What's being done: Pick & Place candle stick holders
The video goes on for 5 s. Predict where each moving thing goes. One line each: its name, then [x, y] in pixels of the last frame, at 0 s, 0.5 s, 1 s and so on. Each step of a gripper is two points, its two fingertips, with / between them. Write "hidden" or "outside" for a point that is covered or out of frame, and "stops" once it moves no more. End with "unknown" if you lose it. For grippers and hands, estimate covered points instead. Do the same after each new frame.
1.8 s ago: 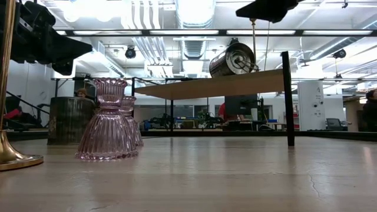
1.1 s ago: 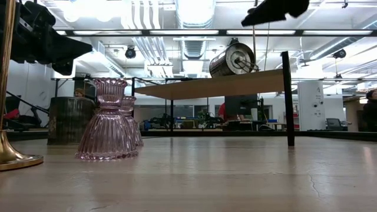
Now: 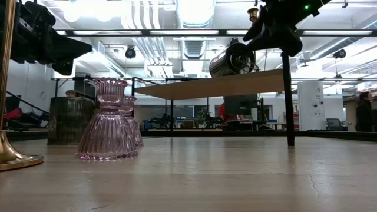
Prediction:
dark candle jar with orange label: [233, 61] [227, 61] [221, 61] [215, 60] [187, 92] [153, 125] [135, 124] stops
pink ribbed glass candlestick holder: [108, 120] [108, 120] [108, 120] [108, 120] [108, 120] [98, 119] [78, 118] stops
robot's right gripper: [244, 50]/[244, 40] [243, 52]/[242, 47] [242, 49]/[242, 49] [244, 48]/[244, 48] [242, 40]/[242, 40] [238, 14]/[238, 14] [224, 24]/[224, 24] [181, 49]/[181, 49] [150, 47]/[161, 54] [126, 37]/[160, 66] [129, 69]/[161, 90]

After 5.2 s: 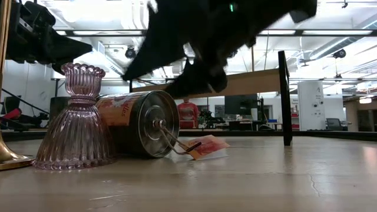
dark candle jar with orange label: [135, 124] [135, 124] [133, 124] [133, 124] [131, 124] [165, 95] [209, 55] [218, 36] [222, 39] [240, 47] [257, 55]
pink ribbed glass candlestick holder: [78, 118] [77, 118] [75, 117] [75, 117] [68, 117] stops
robot's right gripper: [128, 80]/[160, 98] [115, 105]/[148, 113] [116, 132]/[148, 133] [120, 135]/[146, 133] [120, 139]/[141, 134] [167, 116]/[169, 109] [226, 73]/[206, 62] [233, 47]/[212, 33] [234, 48]/[218, 34] [263, 56]/[244, 44] [277, 64]/[253, 55]

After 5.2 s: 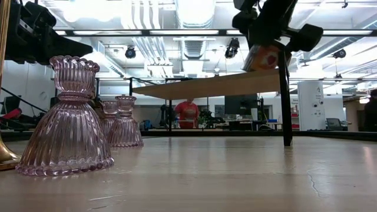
dark candle jar with orange label: [264, 58] [263, 58] [260, 57] stops
robot's right gripper: [277, 65]/[252, 55] [277, 65]/[251, 56] [273, 66]/[248, 55] [275, 66]/[248, 56] [275, 67]/[249, 56] [274, 66]/[248, 56] [273, 65]/[245, 57] [272, 64]/[244, 58] [267, 66]/[240, 57] [268, 65]/[240, 59] [268, 66]/[239, 62]

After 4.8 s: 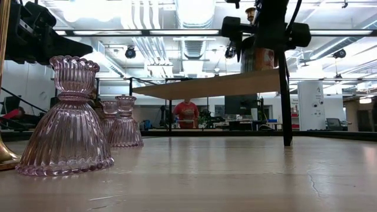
robot's right gripper: [267, 66]/[239, 61] [267, 66]/[239, 63] [266, 64]/[236, 62] [259, 44]/[231, 40] [254, 19]/[226, 11] [231, 2]/outside outside outside outside outside/[192, 14] outside/[191, 8]

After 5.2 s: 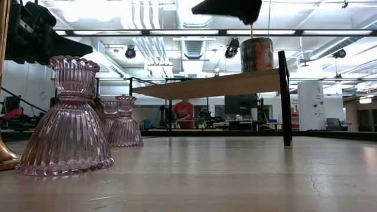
dark candle jar with orange label: [257, 57] [257, 57] [257, 57] [257, 57] [254, 58] [253, 59] [253, 59] [253, 59] [251, 59] stops
robot's right gripper: outside/[193, 10] outside [257, 1]/[257, 1] [260, 39]/[260, 40] [259, 45]/[259, 45] [257, 49]/[257, 49] [268, 51]/[268, 51] [271, 53]/[271, 53] [262, 53]/[262, 53] [261, 47]/[261, 47] [259, 19]/[259, 20]

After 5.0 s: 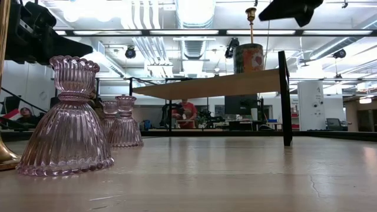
robot's right gripper: [259, 19]/[259, 20] [265, 9]/[265, 10] [258, 14]/[258, 14] [255, 18]/[255, 18] [253, 3]/[253, 4] [240, 6]/[240, 6] [239, 9]/[239, 9] outside [289, 4]/[289, 5] [302, 4]/[301, 4] outside

